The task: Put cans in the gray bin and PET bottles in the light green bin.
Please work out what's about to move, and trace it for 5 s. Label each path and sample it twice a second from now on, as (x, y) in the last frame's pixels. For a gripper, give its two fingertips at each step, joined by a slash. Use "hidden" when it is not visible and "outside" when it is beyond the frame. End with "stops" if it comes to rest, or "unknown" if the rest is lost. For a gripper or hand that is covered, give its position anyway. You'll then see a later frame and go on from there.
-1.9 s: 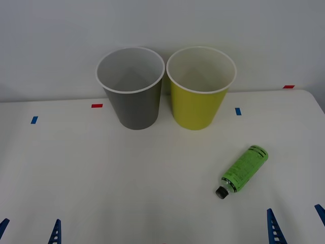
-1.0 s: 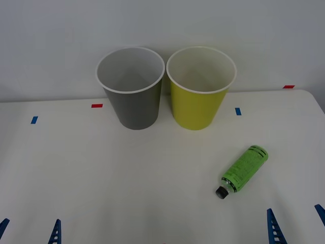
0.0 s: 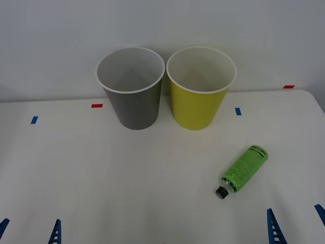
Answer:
robot's right gripper: (272, 213)/(316, 208) (272, 216)/(316, 212) (276, 208)/(320, 206) (275, 184)/(316, 188) (271, 158)/(302, 172) (265, 149)/(290, 173) (258, 149)/(285, 173) (247, 152)/(275, 175) (237, 150)/(263, 173) (237, 152)/(263, 173) (233, 154)/(258, 175)

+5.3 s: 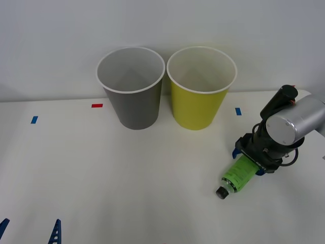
green-labeled PET bottle: (243, 170) (245, 169) (249, 163) (255, 151) (267, 118) (270, 82) (254, 50) (238, 18) (221, 26) (203, 45) (190, 89)
robot's right gripper: (237, 158)/(251, 170) (245, 160)/(250, 164) (248, 152)/(254, 155) (250, 137)/(255, 139) (260, 103)/(267, 104) (271, 61)/(279, 62) (259, 12)/(268, 12) outside outside outside outside

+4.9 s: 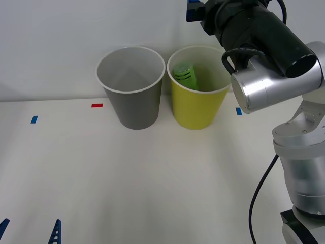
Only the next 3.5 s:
robot's right gripper: outside (230, 22)/(275, 20) (254, 67)/(300, 64) (271, 98)/(319, 94) (275, 147)/(321, 140) (283, 191)/outside (284, 208)/outside (284, 208)/outside

